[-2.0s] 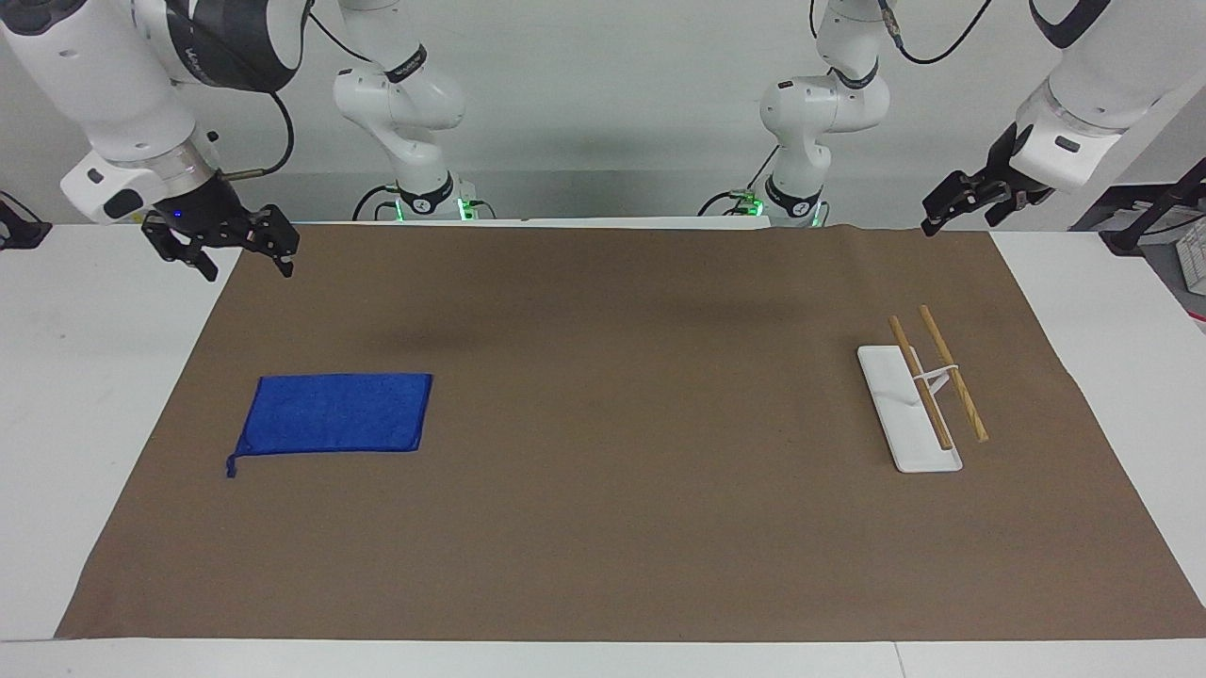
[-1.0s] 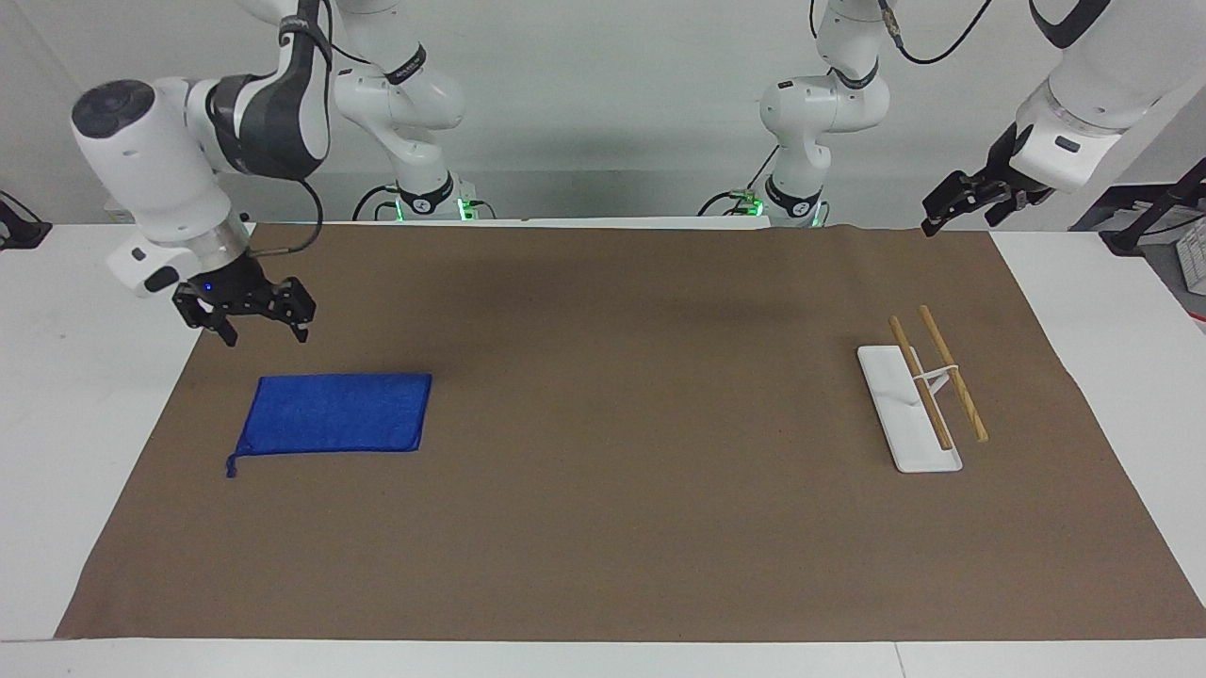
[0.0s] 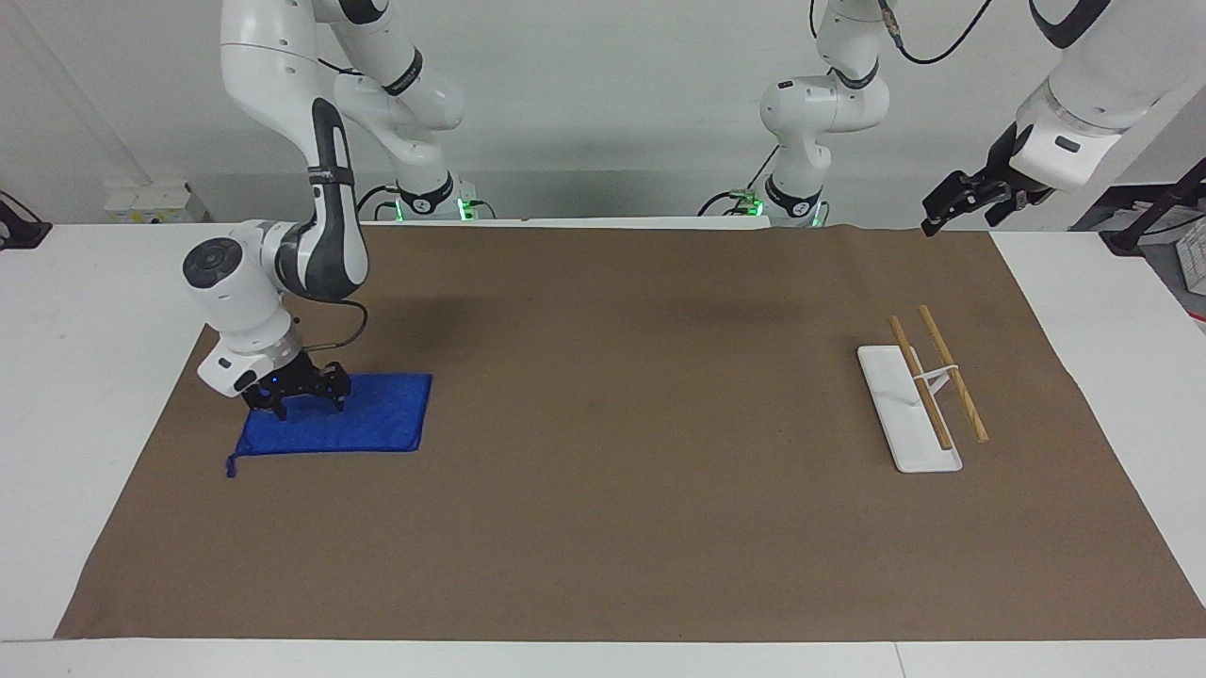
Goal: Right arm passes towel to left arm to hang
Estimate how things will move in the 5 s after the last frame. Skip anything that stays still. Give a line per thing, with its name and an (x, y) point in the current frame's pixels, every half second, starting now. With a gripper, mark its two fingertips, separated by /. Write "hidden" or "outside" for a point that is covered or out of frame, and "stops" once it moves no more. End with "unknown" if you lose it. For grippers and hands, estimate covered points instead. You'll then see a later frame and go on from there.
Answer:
blue towel: (335, 414) (335, 414) (335, 415) (368, 404) (476, 370) (618, 338) (707, 316) (741, 301) (751, 296) stops
robot's left gripper: (930, 230)/(989, 220) (930, 230)/(989, 220) (930, 230)/(989, 220) (928, 230)/(987, 220) (942, 244)/(990, 222) (900, 296)/(900, 254) (832, 315)/(816, 270) (804, 320)/(781, 278) (802, 336)/(777, 298) (786, 327)/(782, 322) (785, 325)/(784, 324)
robot's right gripper: (285, 416)/(338, 407) (292, 417)/(343, 409) (310, 418)/(328, 415) (339, 403)/(342, 403) (459, 349)/(462, 349) (602, 323)/(604, 325) (702, 294)/(703, 296) (731, 283)/(733, 284) stops

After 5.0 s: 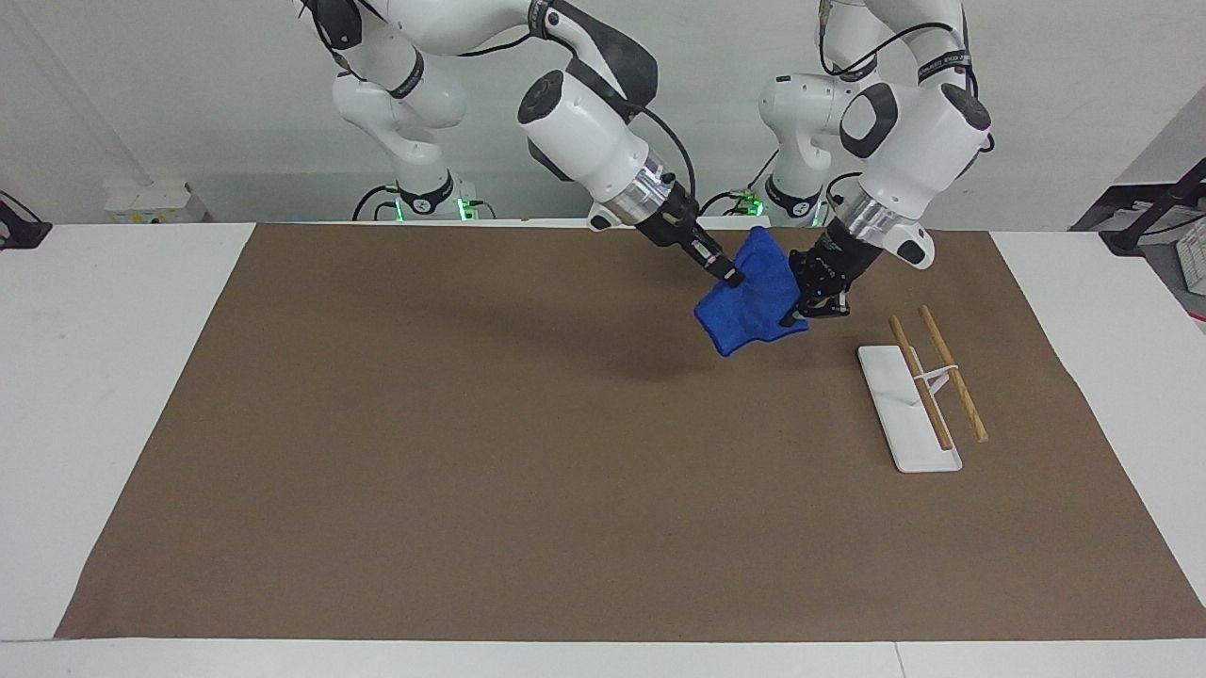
blue towel: (752, 298) (800, 351) (842, 363) (868, 371) (918, 390) (950, 401) (966, 397) (960, 397) (952, 397) (936, 410) (933, 412)
robot's left gripper: (785, 325)/(784, 324) (802, 333)/(801, 333) (872, 352)/(872, 352) (902, 356)/(902, 356) (960, 371)/(959, 370) (1010, 375)/(1009, 374) (1036, 375)/(1035, 375) (1031, 369)/(1031, 368) (1023, 365)/(1022, 363) (1050, 354)/(1050, 328) (1003, 289)/(1036, 263)
robot's right gripper: (734, 279)/(737, 282) (703, 282)/(733, 297) (573, 344)/(622, 344) (363, 349)/(421, 347) (247, 289)/(313, 291) (240, 282)/(306, 282) stops

